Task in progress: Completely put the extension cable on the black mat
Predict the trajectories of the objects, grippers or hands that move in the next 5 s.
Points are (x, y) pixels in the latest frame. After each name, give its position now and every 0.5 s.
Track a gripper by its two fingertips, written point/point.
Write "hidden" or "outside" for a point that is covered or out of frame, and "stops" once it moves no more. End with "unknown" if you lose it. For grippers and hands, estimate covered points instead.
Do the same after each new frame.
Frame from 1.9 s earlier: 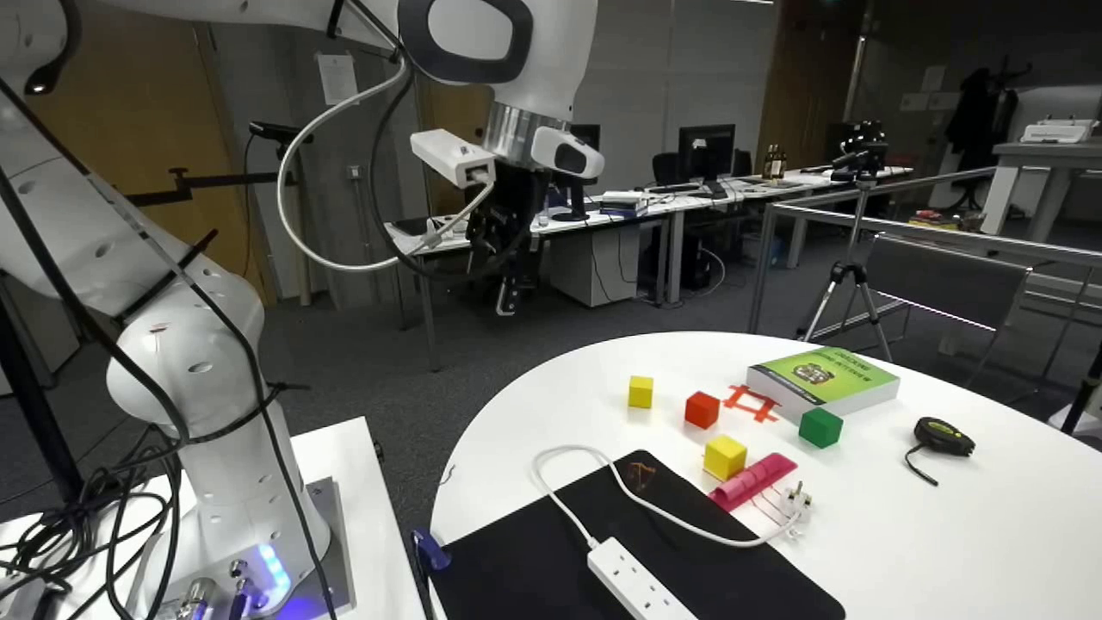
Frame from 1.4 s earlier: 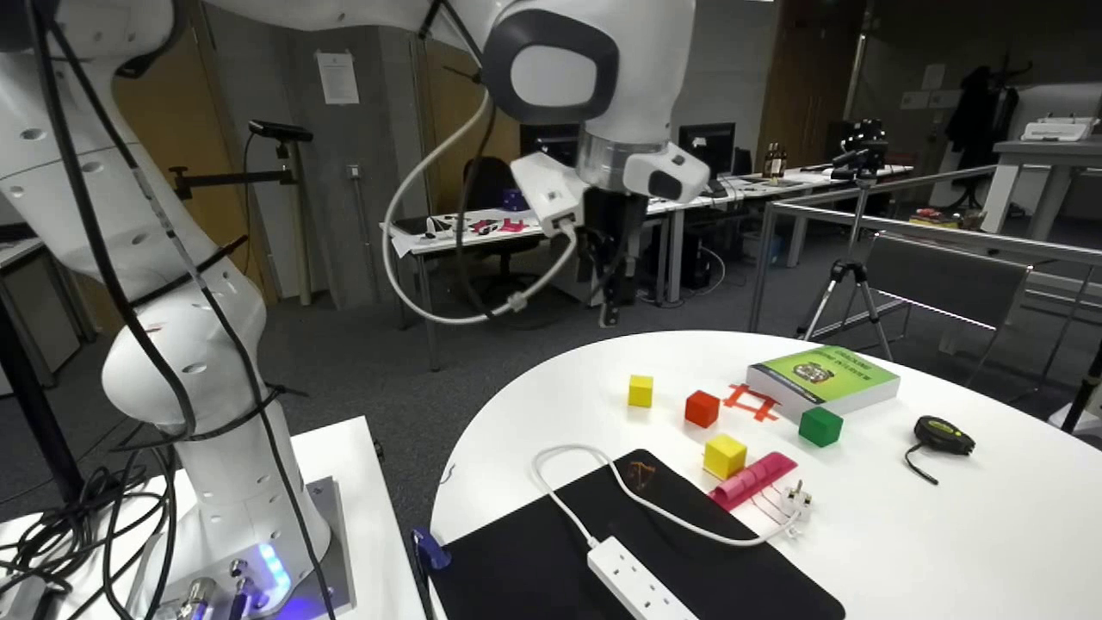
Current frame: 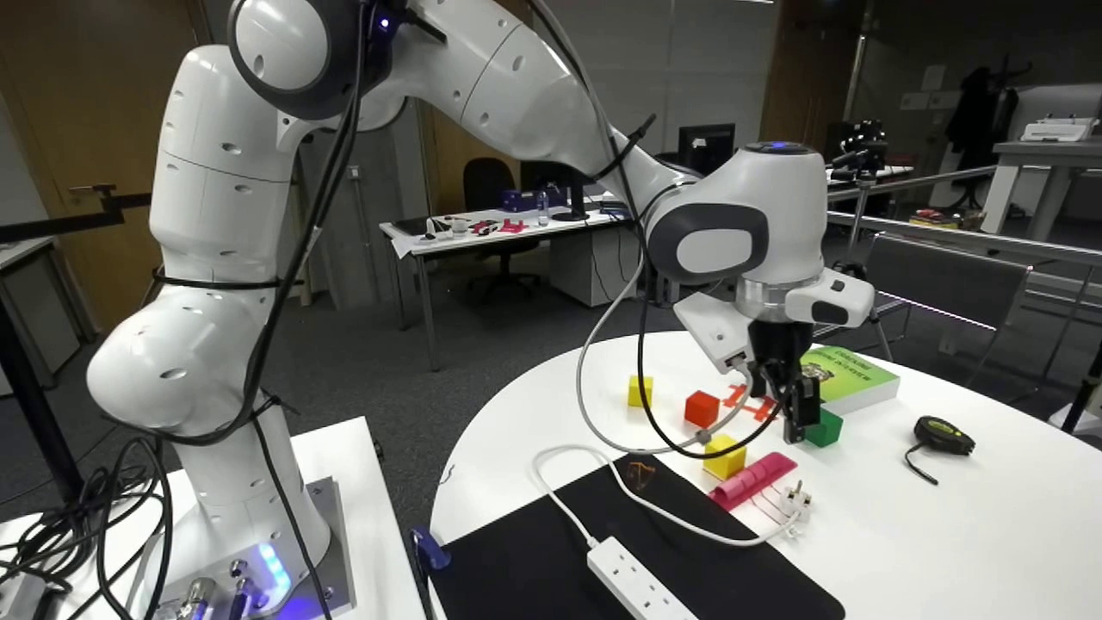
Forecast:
white extension cable: (654, 541) (654, 541) (654, 541) (654, 541) (654, 541) (654, 541) (654, 541) (656, 542) (663, 544) (675, 548) (687, 551)
robot gripper: (796, 441)/(761, 400) (808, 461)/(788, 421) (834, 488)/(813, 448) (837, 496)/(817, 456) (824, 528)/(803, 489) (815, 545)/(794, 506) (808, 550)/(789, 514) (801, 538)/(791, 522) (801, 542)/(795, 535) (807, 561)/(800, 553) (814, 580)/(805, 571)

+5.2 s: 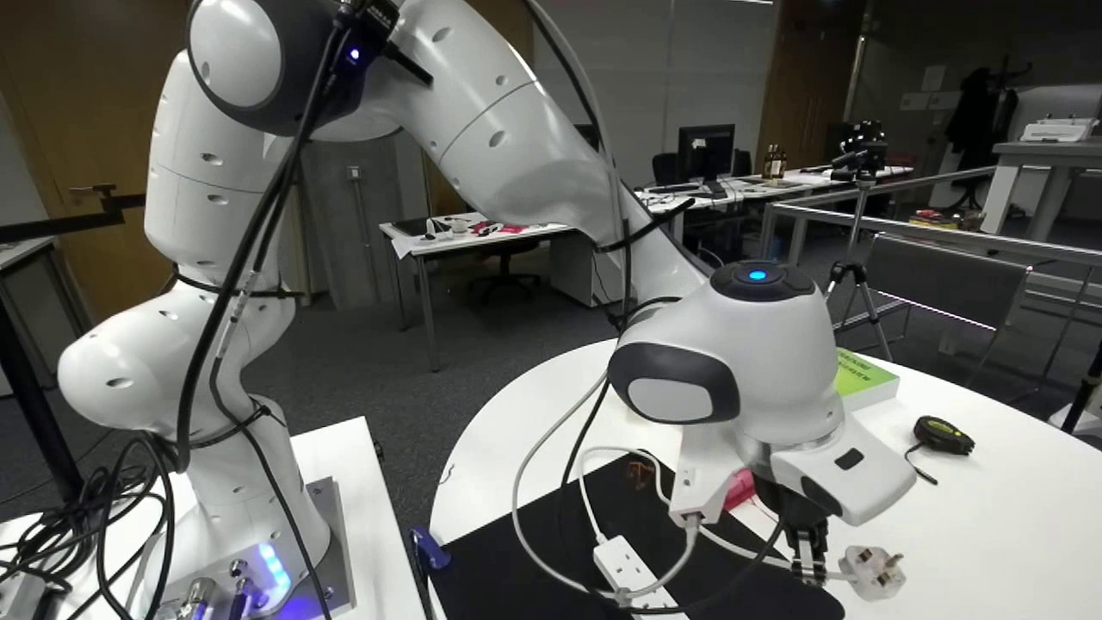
white extension cable: (692, 553) (672, 559) hidden hidden hidden (634, 565) stops
robot gripper: (816, 587)/(808, 579) (736, 601)/(727, 593) (703, 610)/(694, 603) (692, 616)/(685, 611) (707, 618)/(667, 615) (735, 618)/(645, 618) (684, 567)/(633, 549) (655, 496)/(626, 490) (663, 490)/(638, 482) (676, 484)/(650, 477) (656, 485)/(633, 477)

